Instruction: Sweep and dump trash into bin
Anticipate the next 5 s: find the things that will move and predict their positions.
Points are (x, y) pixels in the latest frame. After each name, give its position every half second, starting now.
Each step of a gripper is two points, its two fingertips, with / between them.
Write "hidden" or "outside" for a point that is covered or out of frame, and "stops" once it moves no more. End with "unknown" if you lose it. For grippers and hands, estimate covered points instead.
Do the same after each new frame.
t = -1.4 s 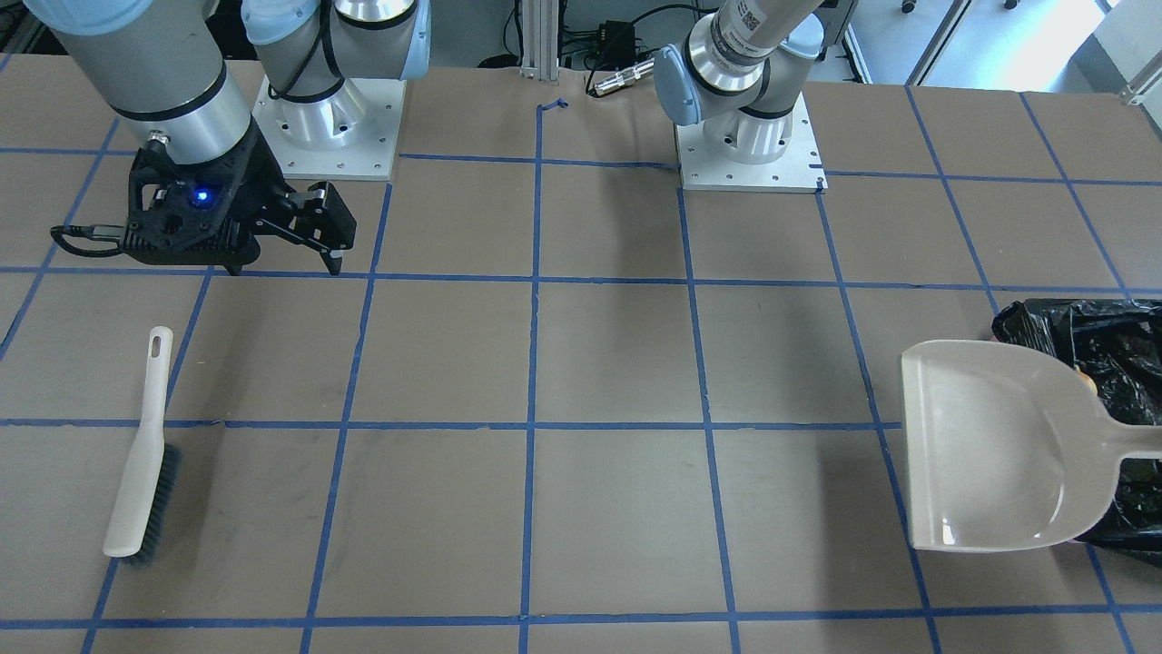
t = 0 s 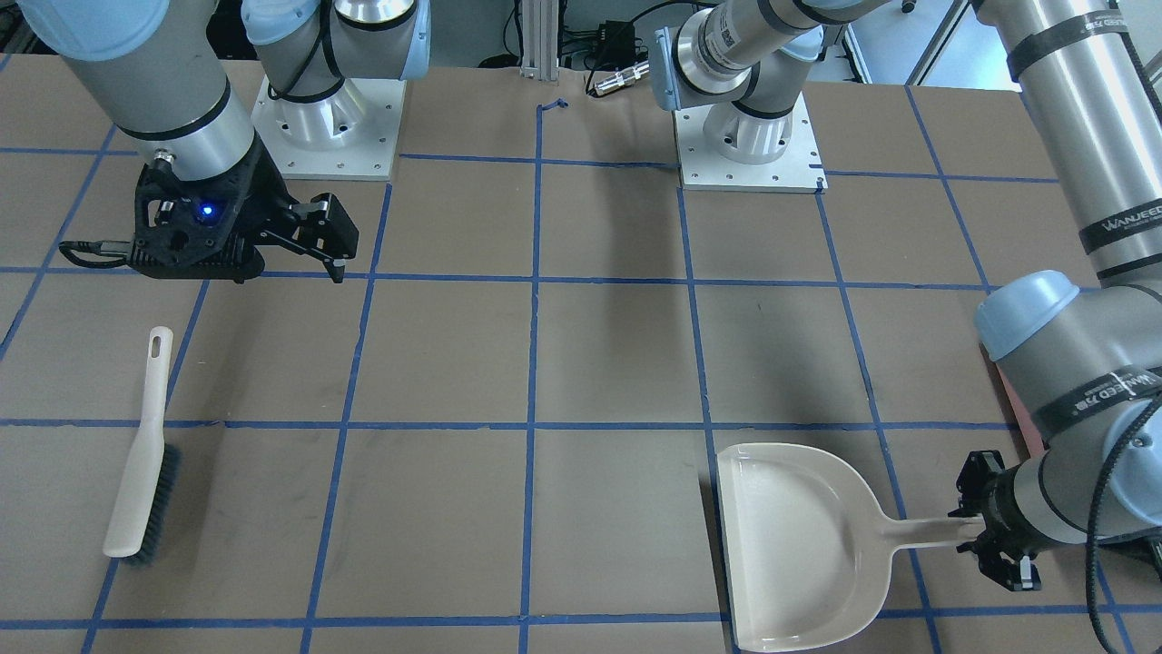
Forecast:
white plastic dustpan: (821, 543) (806, 525) (800, 517) stops
robot's left gripper: (957, 519)/(965, 547) (941, 510)/(947, 538) (922, 504)/(928, 531) (922, 491)/(928, 517) (919, 489)/(926, 517) (924, 478)/(937, 528) (976, 463)/(1004, 541) (1012, 454)/(1044, 535) (1038, 427)/(1031, 504) (1030, 408)/(969, 458) (976, 352)/(892, 377)

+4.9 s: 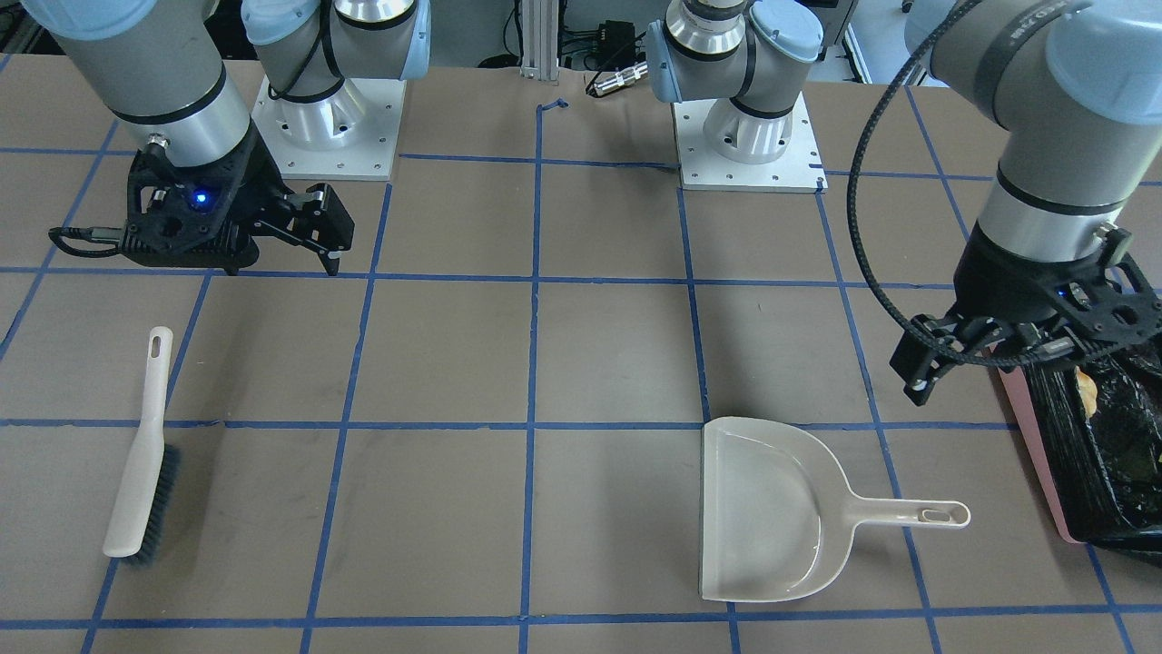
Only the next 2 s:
robot's left gripper: (995, 371)/(915, 402) (918, 307)/(830, 319) (861, 269)/(770, 269) (819, 260)/(730, 253) (793, 268)/(708, 259)

